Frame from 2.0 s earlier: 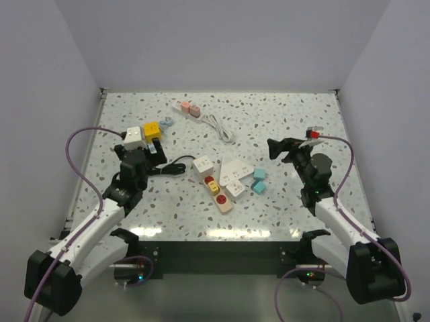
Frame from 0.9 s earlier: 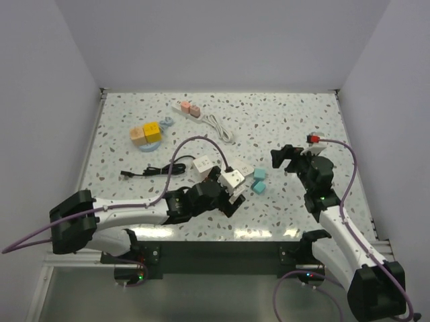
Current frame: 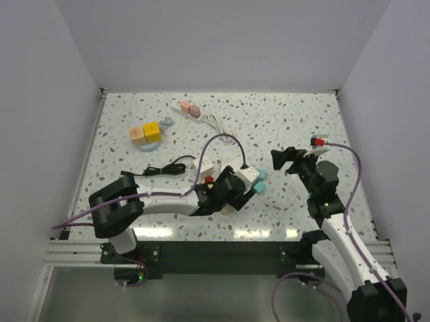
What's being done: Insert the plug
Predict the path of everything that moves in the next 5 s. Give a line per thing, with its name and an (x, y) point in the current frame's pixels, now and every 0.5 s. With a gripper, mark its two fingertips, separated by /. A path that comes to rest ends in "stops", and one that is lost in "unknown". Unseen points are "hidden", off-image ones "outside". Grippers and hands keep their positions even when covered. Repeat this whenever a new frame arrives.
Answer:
white cube adapter with sticker: hidden hidden hidden (229, 166) (234, 167) (239, 164) (243, 161) (243, 156) (240, 150) (253, 148) (261, 157)
robot's left gripper: (229, 181)/(244, 195) (226, 181)/(243, 196) (228, 183)/(239, 195) (219, 159)/(232, 172) (228, 158)/(236, 177) (234, 155)/(241, 176) (241, 151)/(247, 173) (240, 147)/(246, 169) (226, 139)/(238, 167) (203, 143)/(220, 163) (193, 144)/(212, 159)
robot's right gripper: (272, 150)/(293, 150) (270, 152)/(290, 151) (270, 152)/(290, 151) (256, 155)/(269, 150) (251, 149)/(251, 145) (247, 159)/(240, 155) (247, 163)/(239, 160) (247, 158)/(240, 156) (239, 148)/(235, 146) (251, 143)/(259, 137) (254, 159)/(266, 156)

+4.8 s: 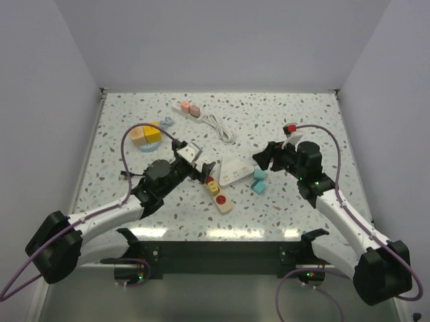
robot's right gripper: (254, 155)/(266, 152) (249, 169)/(261, 164) (245, 170)/(257, 165) (245, 167)/(258, 162) stops

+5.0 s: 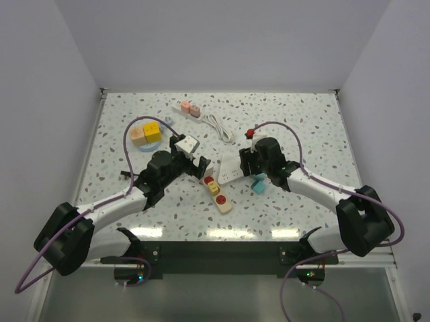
white triangular power strip: (232, 170) (231, 168) (229, 166) (227, 165) (227, 165) (226, 163) (225, 162) (224, 161) stops
robot's left gripper: (191, 146)/(210, 160) (191, 146)/(210, 160) (191, 146)/(210, 160) (191, 146)/(210, 159) (191, 145)/(209, 159) (194, 145)/(212, 158) (211, 141)/(227, 153) (216, 143)/(229, 153) stops
robot's right gripper: (242, 166)/(255, 160) (241, 166)/(254, 160) (236, 163)/(250, 157) (235, 161)/(248, 157) (234, 163)/(248, 159) (234, 164)/(248, 162) (234, 165)/(247, 163) (233, 165)/(246, 164) (232, 163)/(246, 162) (230, 165)/(244, 165) (229, 166)/(242, 167)

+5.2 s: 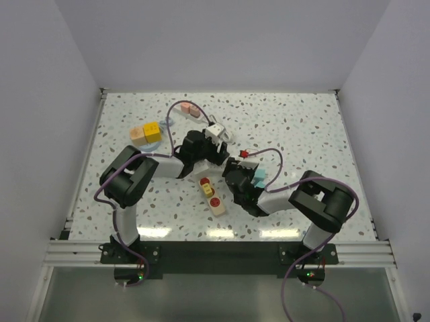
robot's left gripper: (217, 145)/(228, 154) (211, 144)/(223, 152) (212, 145)/(223, 152) (212, 146)/(223, 152) (212, 146)/(223, 152) (214, 147)/(224, 154) (212, 145)/(222, 151) (209, 137)/(222, 141) (204, 124)/(222, 132) (198, 130)/(216, 141) (196, 140)/(213, 151)
robot's right gripper: (228, 166)/(242, 167) (226, 168)/(240, 169) (225, 171)/(239, 172) (224, 173)/(238, 173) (224, 173)/(238, 173) (225, 173)/(240, 171) (226, 179)/(247, 172) (251, 174)/(273, 171) (247, 186)/(267, 181) (244, 189)/(264, 184) (239, 192)/(256, 185)

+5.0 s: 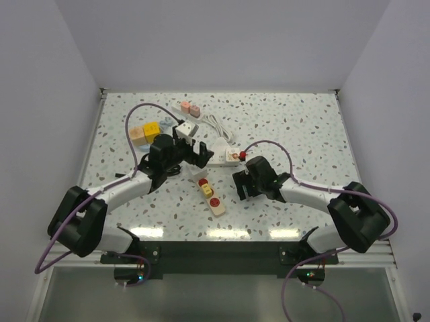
teal plug: hidden hidden hidden hidden hidden hidden (225, 169) (214, 156) (208, 164) (207, 177) (210, 182)
robot's left gripper: (195, 141)/(213, 152) (195, 144)/(212, 156) (198, 160)/(213, 170) (210, 166)/(221, 176) (220, 173)/(228, 182) (226, 175)/(230, 181) (225, 171)/(227, 176) (210, 155)/(213, 159) (205, 163)/(206, 169) (205, 175)/(205, 184) (209, 179)/(208, 188)
robot's right gripper: (239, 192)/(255, 185) (242, 191)/(251, 187) (239, 182)/(247, 177) (225, 186)/(231, 178) (224, 186)/(229, 177) (226, 183)/(231, 174) (228, 178)/(243, 162) (224, 178)/(240, 159) (214, 179)/(224, 159) (213, 181)/(218, 163) (214, 188)/(215, 173)

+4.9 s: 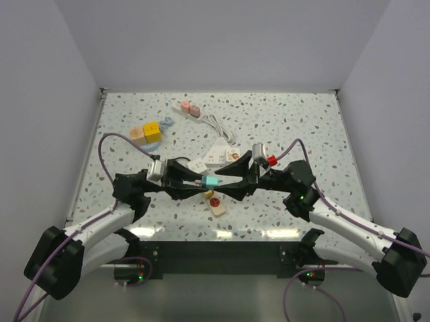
teal plug: (210, 182) (212, 182) (214, 177) (218, 169) (221, 172) (217, 193) (215, 201) stops
robot's left gripper: (208, 179)/(208, 188) (210, 179)/(209, 189) (211, 167)/(212, 185) (206, 159)/(213, 180) (186, 150)/(201, 162) (186, 152)/(202, 162) (189, 154)/(204, 164) stops
robot's right gripper: (214, 187)/(215, 172) (213, 189)/(213, 179) (213, 182)/(214, 175) (221, 169)/(223, 162) (222, 178)/(226, 174) (213, 190)/(217, 187) (212, 197)/(217, 194) stops

